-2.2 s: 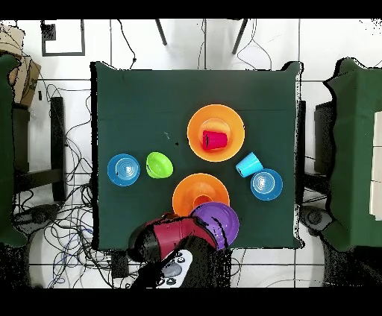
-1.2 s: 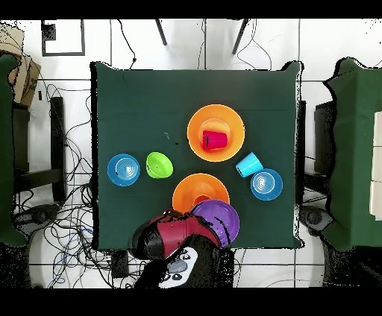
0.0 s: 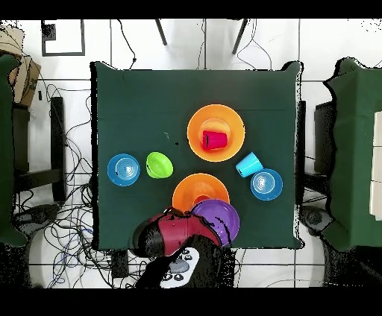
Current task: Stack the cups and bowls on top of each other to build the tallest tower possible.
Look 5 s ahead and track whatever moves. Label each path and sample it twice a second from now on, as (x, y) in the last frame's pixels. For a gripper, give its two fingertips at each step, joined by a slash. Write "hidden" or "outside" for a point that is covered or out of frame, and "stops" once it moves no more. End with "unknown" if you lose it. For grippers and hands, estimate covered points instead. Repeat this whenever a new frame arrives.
purple bowl: (215, 224) (213, 222) (210, 219) (209, 215) (216, 207) (218, 204) (219, 202) (217, 200) (216, 205) (213, 214) (212, 216)
gripper: (192, 214)/(192, 214) (190, 213)/(190, 213) (187, 209)/(187, 209) (188, 203)/(188, 203) (195, 195)/(195, 195) (202, 188)/(202, 188) (202, 187)/(202, 187) (196, 188)/(196, 188) (196, 191)/(196, 191) (198, 198)/(198, 198) (195, 200)/(195, 200)

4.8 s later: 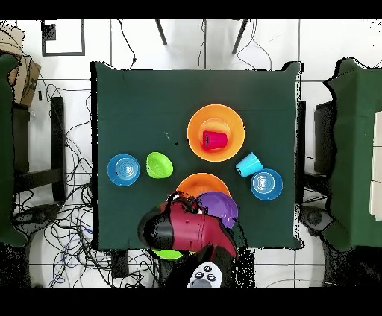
purple bowl: (214, 215) (211, 218) (211, 224) (215, 230) (220, 229) (224, 225) (224, 224) (221, 223) (217, 222) (215, 222) (216, 219)
gripper: (196, 200)/(196, 200) (194, 202)/(194, 202) (194, 209)/(194, 209) (197, 214)/(197, 214) (202, 214)/(202, 214) (207, 206)/(207, 206) (207, 205)/(207, 205) (206, 205)/(206, 205) (201, 203)/(201, 203) stops

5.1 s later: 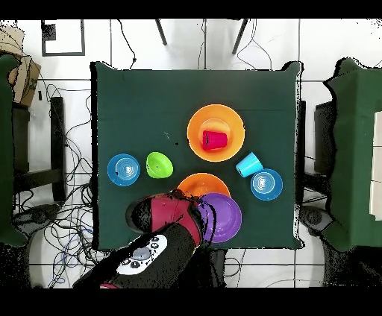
gripper: (201, 199)/(201, 199) (200, 197)/(200, 197) (196, 197)/(196, 197) (195, 197)/(195, 197) (196, 198)/(196, 198) (196, 201)/(196, 201) (196, 200)/(196, 200) (194, 199)/(197, 201) (188, 196)/(197, 203) stops

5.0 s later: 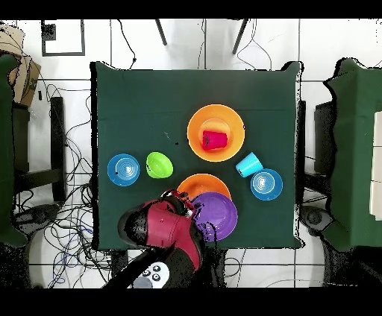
gripper: (190, 195)/(199, 203) (186, 193)/(195, 201) (178, 194)/(188, 202) (169, 194)/(179, 202) (157, 217)/(166, 223) (145, 230)/(155, 237) (160, 221)/(169, 229) (187, 214)/(195, 224) (201, 205)/(208, 215) (200, 197)/(207, 207) (182, 208)/(190, 219)

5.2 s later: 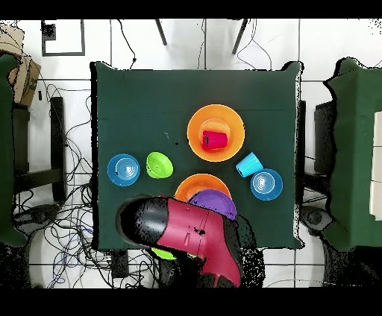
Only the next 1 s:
gripper: (175, 210)/(184, 222) (182, 173)/(191, 184) (185, 159)/(195, 167)

